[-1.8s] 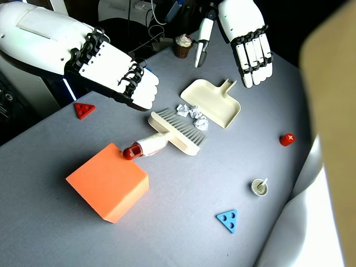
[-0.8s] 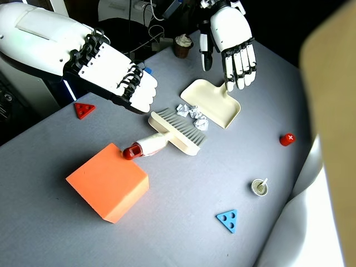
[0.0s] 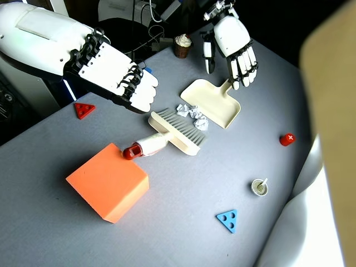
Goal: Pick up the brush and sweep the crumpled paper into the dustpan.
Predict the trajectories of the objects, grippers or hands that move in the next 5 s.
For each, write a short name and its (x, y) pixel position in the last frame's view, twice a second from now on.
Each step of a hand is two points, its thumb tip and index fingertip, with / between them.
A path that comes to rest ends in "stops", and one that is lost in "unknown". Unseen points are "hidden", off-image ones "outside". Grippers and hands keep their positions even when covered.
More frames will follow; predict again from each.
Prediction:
cream dustpan: (212, 102) (209, 103) (207, 103) (204, 100) (207, 101) (209, 103) (211, 106) (212, 107) stops
left robot hand: (114, 76)/(153, 80) (114, 76)/(153, 80) (114, 76)/(153, 80) (114, 77)/(153, 81) (108, 79)/(152, 77) (104, 87)/(155, 69) (126, 108)/(173, 90) (136, 121)/(182, 109) (142, 132)/(187, 124) (145, 143)/(193, 137) (145, 149)/(191, 145)
right robot hand: (210, 73)/(236, 89) (208, 78)/(231, 93) (206, 83)/(226, 97) (212, 84)/(224, 92) (216, 85)/(227, 93) (219, 86)/(230, 94) (221, 88)/(232, 97) (222, 89)/(233, 98) stops

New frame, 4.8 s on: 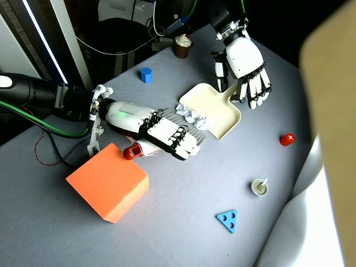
cream hand brush with red tip: (168, 135) (168, 135) (157, 133) (162, 127) (168, 121) (175, 120) (181, 123) (188, 119) (193, 109) stops
orange block: (109, 182) (108, 183) (106, 190) (107, 189) stops
left robot hand: (145, 148)/(196, 142) (146, 150)/(184, 148) (142, 150)/(172, 149) (154, 147)/(176, 141) (165, 144)/(180, 133) (176, 144)/(187, 130) (185, 146)/(195, 134) (197, 138)/(206, 126) (206, 123)/(213, 110) (206, 126)/(215, 111) (206, 126)/(215, 113)

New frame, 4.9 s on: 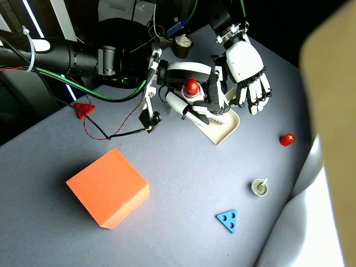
cream hand brush with red tip: (195, 107) (190, 107) (186, 114) (198, 102) (196, 103) (187, 109) (166, 116) (162, 121) (157, 127) (162, 167) (164, 177)
left robot hand: (207, 125)/(216, 112) (204, 131)/(214, 116) (197, 139)/(207, 124) (212, 123)/(222, 110) (210, 127)/(221, 113) (200, 138)/(212, 122) (169, 150)/(192, 131) (158, 145)/(191, 127) (148, 140)/(189, 123) (143, 97)/(205, 88) (131, 88)/(181, 99)
right robot hand: (220, 96)/(231, 105) (221, 96)/(232, 105) (221, 96)/(232, 105) (221, 96)/(232, 105) (221, 96)/(232, 105) (220, 96)/(231, 105) (220, 96)/(232, 105) (219, 92)/(239, 106) (218, 88)/(246, 107) (212, 86)/(241, 108) (208, 86)/(239, 108)

